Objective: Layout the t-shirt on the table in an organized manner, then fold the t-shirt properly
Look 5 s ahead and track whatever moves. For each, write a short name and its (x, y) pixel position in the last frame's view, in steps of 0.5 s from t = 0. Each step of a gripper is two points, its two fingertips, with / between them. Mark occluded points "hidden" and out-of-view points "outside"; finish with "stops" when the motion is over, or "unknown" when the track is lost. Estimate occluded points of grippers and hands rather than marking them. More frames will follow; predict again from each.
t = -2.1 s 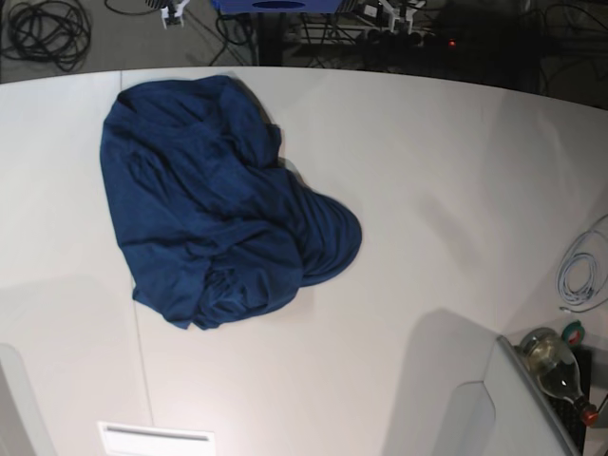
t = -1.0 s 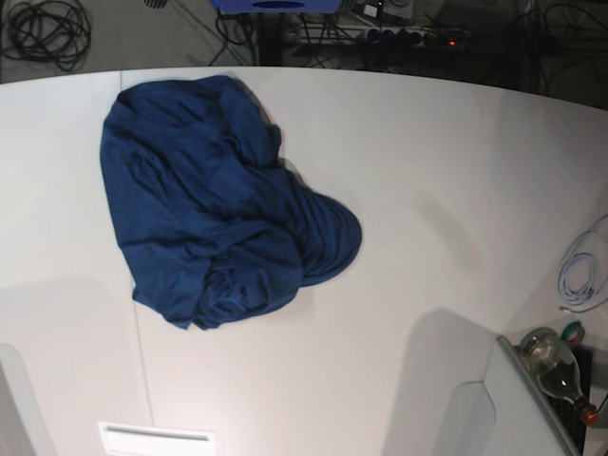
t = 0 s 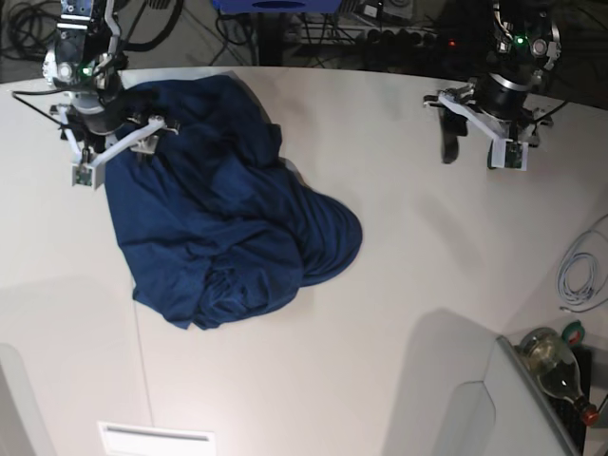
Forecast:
dark blue t-shirt: (217, 206) (216, 206) (215, 205) (213, 205) (211, 210) (214, 238) (199, 256) (151, 241) (139, 233) (132, 226) (155, 223)
robot's left gripper: (487, 161)/(449, 156) (392, 129)/(380, 124) (291, 93)/(290, 93) (254, 104)/(217, 66) (233, 107)/(232, 107) (277, 219)/(276, 218) (288, 333)/(287, 332) (349, 198)/(348, 198) (248, 198)/(217, 166) (246, 180)/(238, 172) (426, 182)/(423, 180)
robot's right gripper: (141, 162)/(104, 153) (120, 142)/(90, 130) (100, 147)/(99, 146) (94, 142)/(93, 141) (89, 140)/(88, 139) (65, 230)/(63, 230) (32, 323)/(31, 323) (6, 170)/(5, 170) (9, 167)/(8, 167) (18, 160)/(17, 160) (25, 168)/(24, 168)

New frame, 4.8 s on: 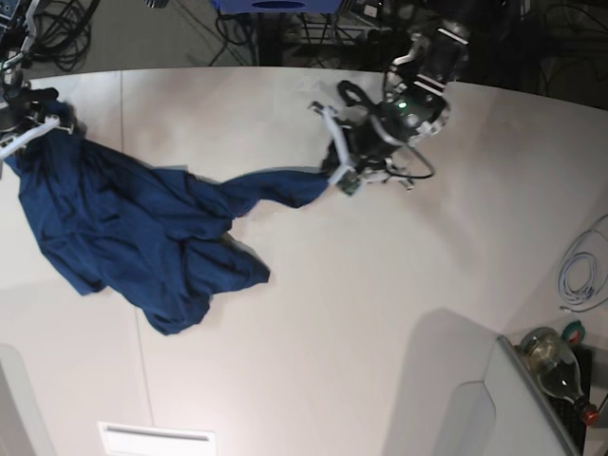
dark blue t-shirt: (139, 226) (181, 219) (233, 190) (236, 189) (237, 189) (249, 198) (309, 237) (312, 261) (259, 263) (201, 245) (193, 245)
robot's left gripper: (330, 173)/(327, 170) (505, 207)/(501, 205) (563, 208)/(560, 208) outside/(575, 221) (395, 164)/(352, 141) (378, 162)/(376, 161) (523, 272)/(521, 271) outside outside (130, 419)/(115, 348) (310, 365)/(255, 321)
robot's right gripper: (18, 159)/(17, 159) (54, 164)/(53, 164) (55, 164)/(54, 164) (56, 158)/(54, 158) (53, 158)/(52, 158) (49, 152)/(48, 152) (220, 147)/(219, 148) (350, 120)/(349, 121) (228, 185)/(226, 185) (184, 185)/(183, 185) (56, 175)/(55, 175)

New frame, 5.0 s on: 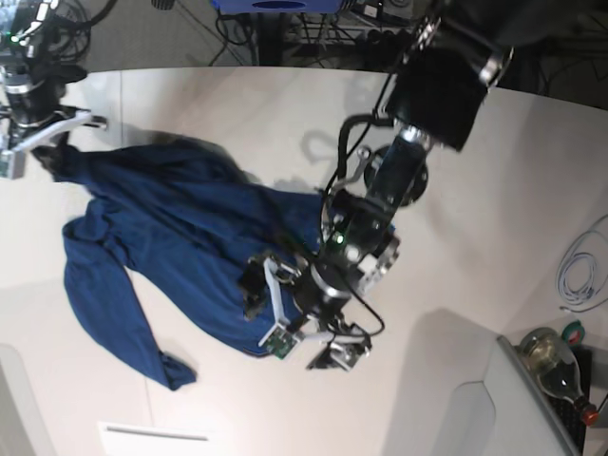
dark blue t-shirt: (193, 245) (173, 241) (170, 240) (157, 232) (157, 232) (172, 219) (175, 215) (175, 215) (175, 215) (177, 214) (186, 209)
robot's left gripper: (310, 365)/(255, 321) (328, 252)/(280, 205) (283, 173)/(279, 167) (322, 197)/(321, 197) (269, 182)/(269, 182) (358, 144)/(358, 144) (428, 202)/(428, 202) (524, 165)/(524, 165) (523, 159)/(522, 159) (522, 159)/(522, 159) (521, 169)/(521, 169)
robot's right gripper: (56, 175)/(55, 175) (42, 154)/(41, 154) (21, 150)/(20, 150) outside outside outside (87, 201)/(51, 204) (236, 232)/(202, 248) (282, 238)/(254, 261) (249, 262)/(247, 263) (193, 311)/(191, 312)

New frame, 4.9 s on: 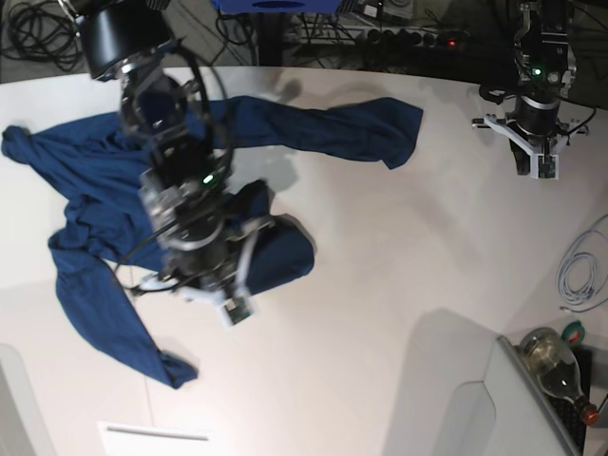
dark blue t-shirt: (186, 209) (184, 210) (182, 211) (184, 211) (195, 211) (203, 212) (203, 212) (213, 211) (221, 208) stops
robot's left gripper: (522, 168)/(521, 168) (521, 167)/(521, 167) (520, 167)/(520, 167) (521, 166)/(520, 166) (523, 182)/(523, 182) (524, 185)/(524, 185) (401, 246)/(400, 246) (336, 228)/(336, 228) (428, 220)/(428, 220) (457, 161)/(448, 162) (425, 171)/(399, 175)
robot's right gripper: (222, 300)/(220, 301) (186, 305)/(146, 320) (249, 199)/(223, 223) (243, 218)/(242, 219) (342, 256)/(341, 257) (412, 282)/(378, 310) (130, 235)/(129, 235) (40, 165)/(40, 165) (34, 187)/(34, 187) (60, 180)/(60, 180) (59, 181)/(59, 181)

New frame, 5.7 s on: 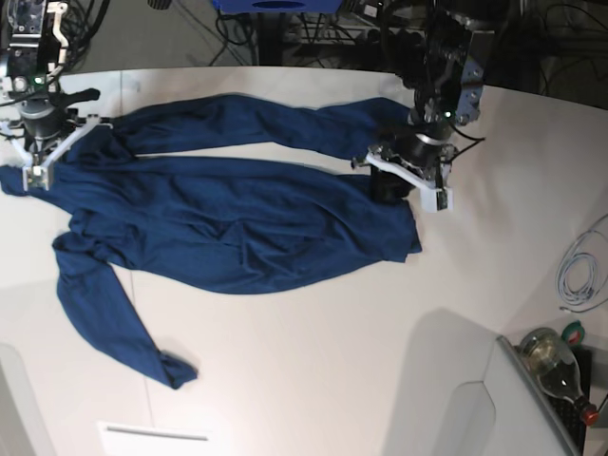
dark blue t-shirt: (224, 205) (225, 206) (226, 212) (227, 219) (228, 225) (236, 225) (238, 224) (239, 212) (243, 204) stops
robot's left gripper: (391, 192)/(374, 194) (400, 206)/(399, 206) (409, 220)/(408, 220) (412, 211)/(411, 211) (414, 190)/(413, 190) (411, 147)/(410, 147) (411, 140)/(410, 140) (440, 135)/(439, 135) (470, 148)/(469, 148) (469, 136)/(468, 136) (469, 136)/(468, 136)
robot's right gripper: (60, 165)/(60, 165) (49, 171)/(21, 148) (187, 126)/(146, 145) (255, 112)/(231, 133) (219, 204)/(217, 206) (218, 264)/(186, 283) (58, 158)/(18, 161) (25, 162)/(22, 162) (51, 202)/(48, 203) (26, 149)/outside (94, 126)/(54, 127)

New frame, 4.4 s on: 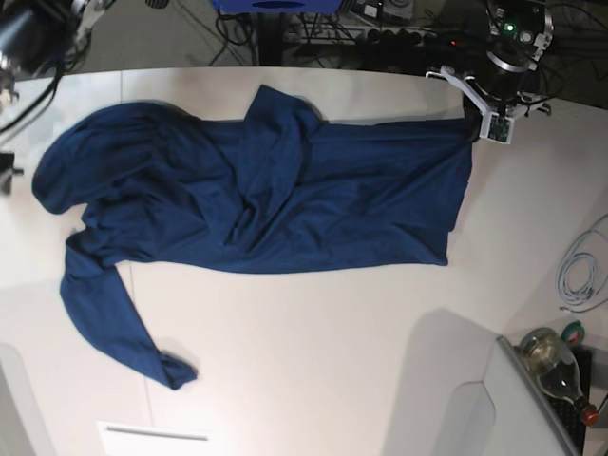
robot's right gripper: outside (89, 122)/(49, 123) (92, 121)/(92, 121) (69, 153)/(65, 154) (129, 122)/(97, 120) (125, 110)/(91, 108) (130, 111)/(109, 109) (89, 146)/(88, 146) (125, 117)/(95, 113) (112, 115)/(111, 115) (86, 188)/(85, 188)

